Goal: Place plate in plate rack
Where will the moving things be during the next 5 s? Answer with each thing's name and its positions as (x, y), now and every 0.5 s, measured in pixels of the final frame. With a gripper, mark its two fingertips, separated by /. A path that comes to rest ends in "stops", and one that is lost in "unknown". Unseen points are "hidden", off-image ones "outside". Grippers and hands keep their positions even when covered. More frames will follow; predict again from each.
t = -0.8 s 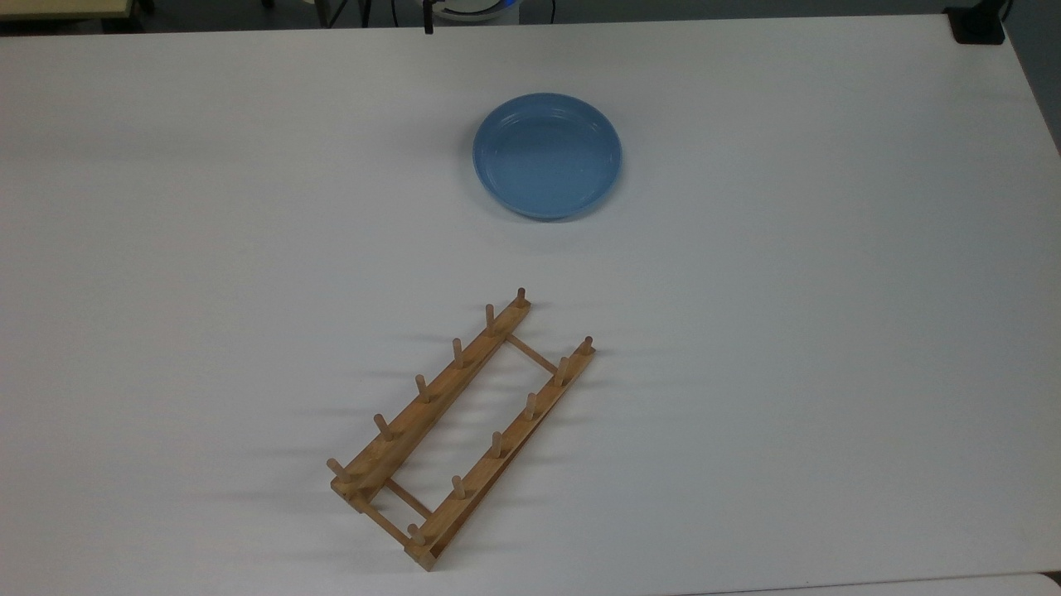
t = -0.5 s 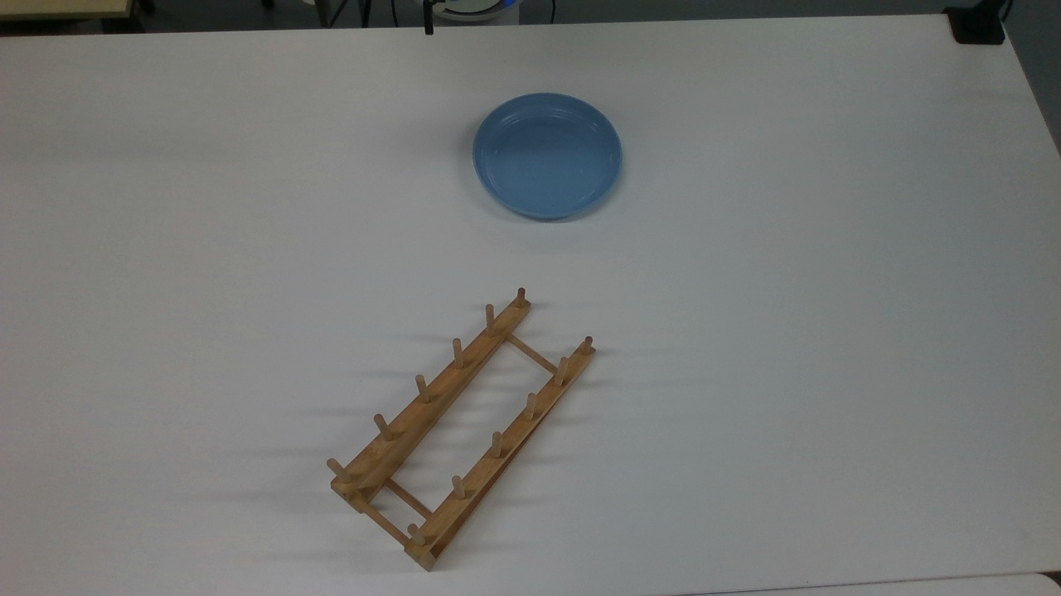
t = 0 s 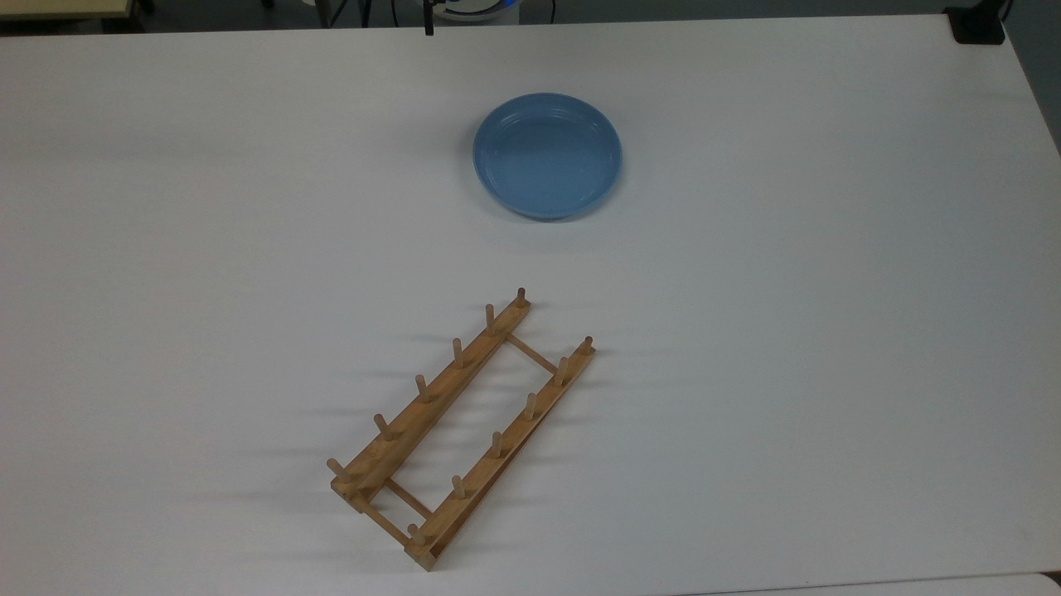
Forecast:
blue plate: (547, 156) (547, 156) (547, 156) (547, 156) (547, 156) (547, 156) (551, 169) (554, 189) (542, 242) (491, 312) (444, 359)
black two-finger gripper: (323, 26)/(429, 35) (345, 69)/(441, 61) (384, 118)/(465, 99) (434, 159)/(498, 134) (460, 177)/(515, 152) (484, 169)/(492, 166) (484, 175)/(492, 171) (477, 188)/(486, 184) (441, 225)/(453, 223) (378, 261)/(393, 262) (337, 291)/(354, 293)

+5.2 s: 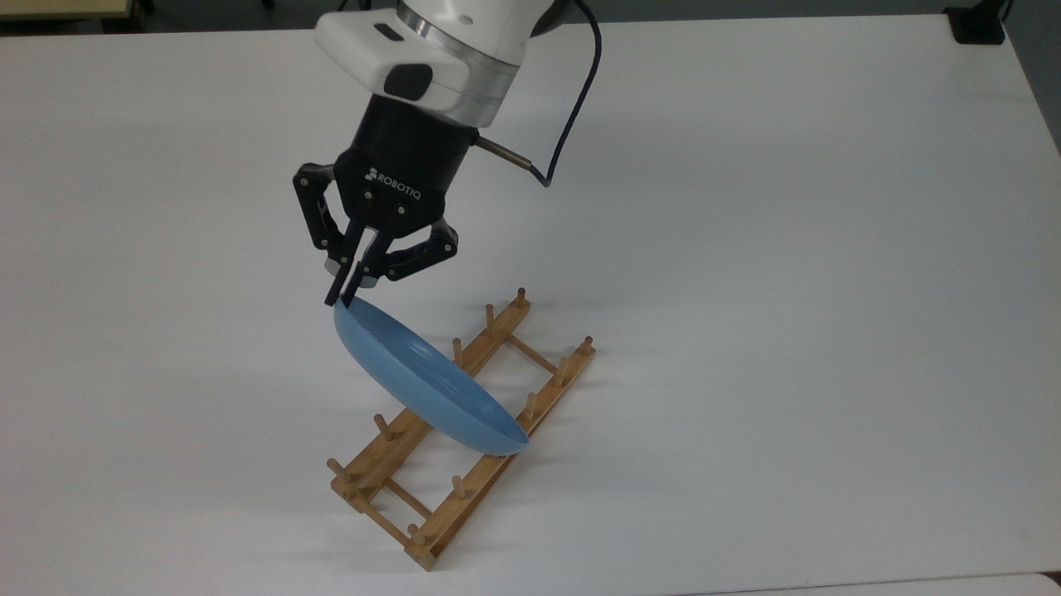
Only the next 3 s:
blue plate: (431, 374) (457, 378) (469, 381) stops
black two-finger gripper: (328, 303)/(345, 305) (364, 314)/(379, 315) (379, 320)/(402, 326) (360, 310)/(425, 332) (364, 276)/(460, 309) (394, 189)/(498, 214) (374, 76)/(479, 83)

